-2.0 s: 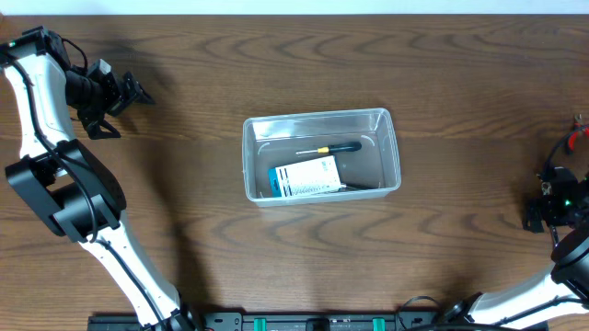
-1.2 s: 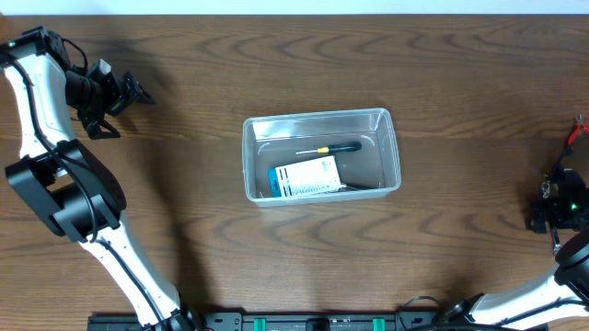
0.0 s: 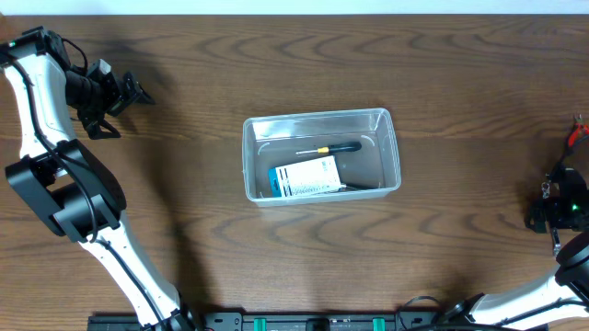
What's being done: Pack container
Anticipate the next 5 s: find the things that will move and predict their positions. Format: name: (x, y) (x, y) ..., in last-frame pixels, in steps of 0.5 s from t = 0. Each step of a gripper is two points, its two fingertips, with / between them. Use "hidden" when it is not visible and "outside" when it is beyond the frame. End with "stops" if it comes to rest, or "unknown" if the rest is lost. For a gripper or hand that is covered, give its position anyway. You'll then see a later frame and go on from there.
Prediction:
silver wrench: (550, 218) (550, 218) (550, 217) (545, 204) (502, 99) (381, 103) (369, 111) (358, 120) (349, 127) (344, 139) (341, 143)
robot's right gripper: (530, 224)/(574, 224) (539, 223)/(566, 223) (550, 223)/(556, 223) (547, 203)/(547, 203) (494, 95)/(494, 94) (371, 99)/(372, 98) (343, 110)/(343, 110) (343, 127)/(343, 126) (342, 136)/(342, 135) (341, 141)/(341, 140) (340, 146)/(340, 146)

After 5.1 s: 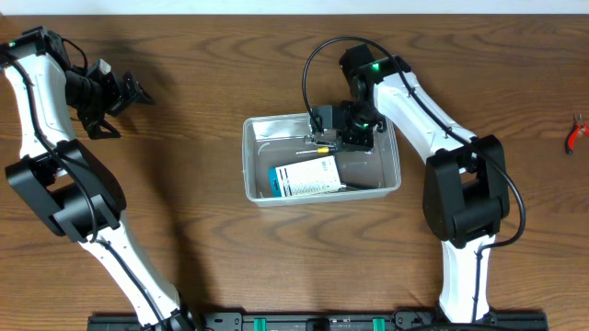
silver wrench: (341, 144) (339, 147) (333, 159) (333, 154) stops
black and yellow screwdriver: (330, 149) (331, 147) (331, 139) (330, 135) stops
robot's right gripper: (340, 147)/(340, 146) (338, 148)/(338, 147) (336, 154)/(336, 143) (327, 144)/(333, 107) (365, 78)/(392, 26) (519, 73)/(587, 64) (587, 98)/outside (572, 119)/outside (560, 120)/outside (569, 119)/outside (570, 113)/outside

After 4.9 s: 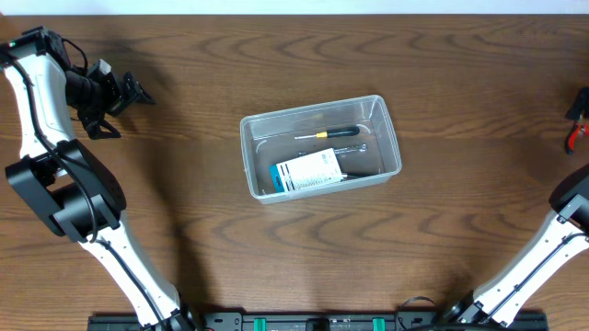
red-handled pliers: (578, 134) (578, 134) (578, 134) (578, 134) (578, 134) (578, 134) (578, 134) (576, 134) (574, 135) (504, 104) (417, 65)
robot's right gripper: (573, 114)/outside (565, 113)/outside (563, 115)/outside (556, 122)/outside (553, 125)/outside (552, 128)/outside (558, 128)/(587, 144) (568, 131)/(579, 137) (572, 135)/(573, 135) (552, 75)/(553, 75) (418, 76)/(419, 74)

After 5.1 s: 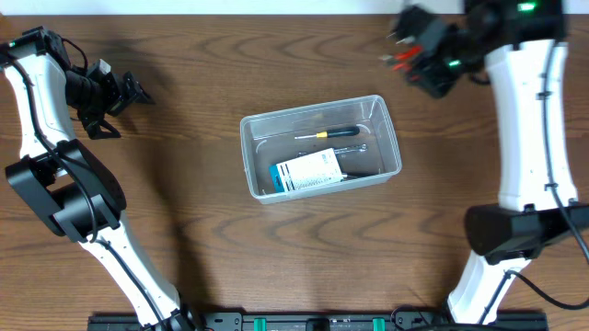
red-handled pliers: (405, 60) (328, 108) (321, 142) (331, 152) (338, 156) (344, 160) (349, 163) stops
robot's right gripper: (402, 82)/(403, 80) (331, 127)/(331, 125) (329, 154)/(329, 152) (352, 160)/(352, 159) (352, 159)/(355, 154) (337, 167)/(356, 139) (343, 106)/(380, 81) (378, 105)/(424, 91) (389, 106)/(438, 98) (430, 102)/(489, 103) (497, 146)/(570, 166)

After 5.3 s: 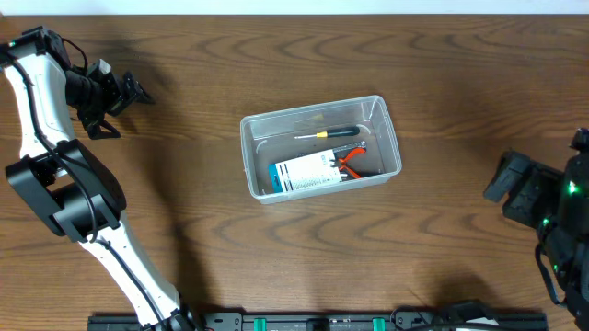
robot's right gripper: (503, 154)/(570, 180) (485, 157)/(549, 180) (503, 143)/(570, 168) (530, 134)/outside (493, 150)/(566, 155) (470, 163)/(534, 166) (457, 177)/(515, 179) (440, 182)/(495, 181) (428, 188)/(478, 186) stops

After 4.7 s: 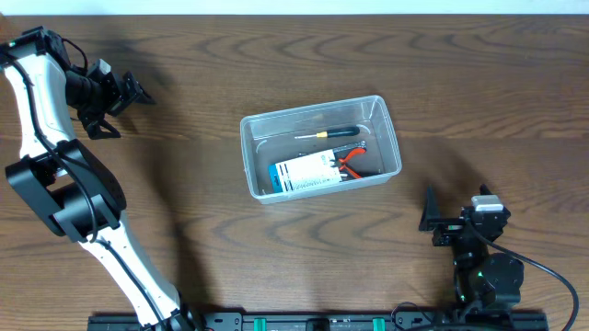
robot's left gripper: (122, 127)/(152, 103) (122, 127)/(152, 103) (122, 127)/(152, 103) (126, 108)/(159, 87) (225, 120)/(269, 122) (221, 156)/(268, 172) (170, 141)/(229, 166) (133, 164)/(198, 174) (119, 170)/(185, 172) (141, 170)/(199, 173) (155, 177)/(208, 180)

